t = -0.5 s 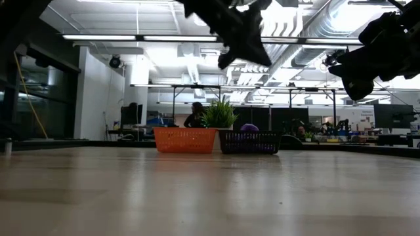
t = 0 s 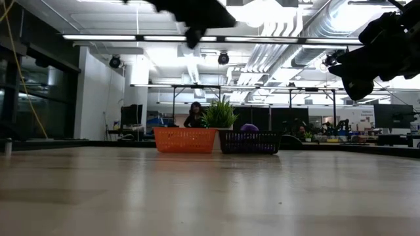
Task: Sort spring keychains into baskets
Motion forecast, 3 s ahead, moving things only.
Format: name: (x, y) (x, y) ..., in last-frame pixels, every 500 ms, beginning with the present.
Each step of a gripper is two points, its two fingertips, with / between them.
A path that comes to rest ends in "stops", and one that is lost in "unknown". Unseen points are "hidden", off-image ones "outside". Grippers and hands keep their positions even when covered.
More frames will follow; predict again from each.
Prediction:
robot's left gripper: (237, 23)/(237, 23) (167, 21)/(167, 21) (122, 33)/(122, 33) (104, 27)/(104, 27) (94, 50)/(94, 50) (98, 54)/(98, 54) (98, 53)/(98, 53)

